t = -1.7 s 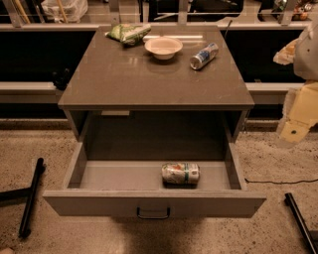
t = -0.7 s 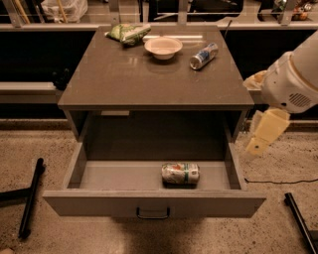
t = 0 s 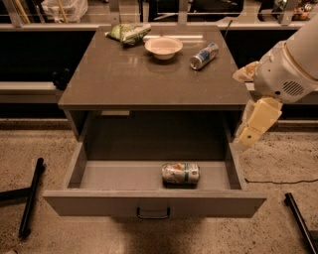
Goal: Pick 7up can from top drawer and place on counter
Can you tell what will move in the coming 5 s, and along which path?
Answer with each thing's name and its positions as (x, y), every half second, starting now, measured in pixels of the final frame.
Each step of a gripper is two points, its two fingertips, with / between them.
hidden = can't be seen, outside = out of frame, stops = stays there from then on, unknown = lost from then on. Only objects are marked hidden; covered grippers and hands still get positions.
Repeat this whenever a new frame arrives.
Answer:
robot gripper with tan fingers: (237, 147)/(234, 76) (236, 151)/(233, 81) (232, 156)/(228, 90) (228, 162)/(224, 100) (227, 168)/(223, 109) (224, 172)/(221, 116) (218, 171)/(217, 120) (209, 174)/(207, 124) (199, 179)/(198, 128) (189, 184)/(190, 133) (180, 180)/(181, 143)

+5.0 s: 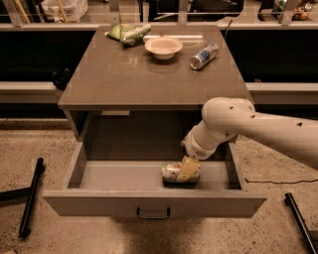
silver and green 7up can: (181, 173) (179, 166) (187, 159) (198, 152) (203, 138) (204, 120) (205, 102) (202, 85) (197, 78) (192, 75) (188, 74)
robot gripper with tan fingers: (180, 180)/(181, 143) (179, 172)/(179, 149) (187, 165)/(188, 146) (200, 159)/(200, 139) (205, 145)/(206, 124) (206, 126)/(208, 105) (207, 108)/(209, 87) (203, 92)/(207, 71) (197, 83)/(201, 64) (191, 79)/(196, 61) (187, 78)/(191, 61)

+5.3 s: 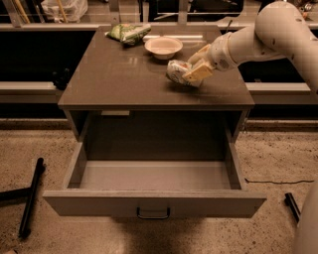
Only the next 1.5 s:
robot gripper with tan fingers: (184, 77)/(188, 61) (184, 77)/(193, 53) (186, 89)/(203, 42) (195, 92)/(212, 44)

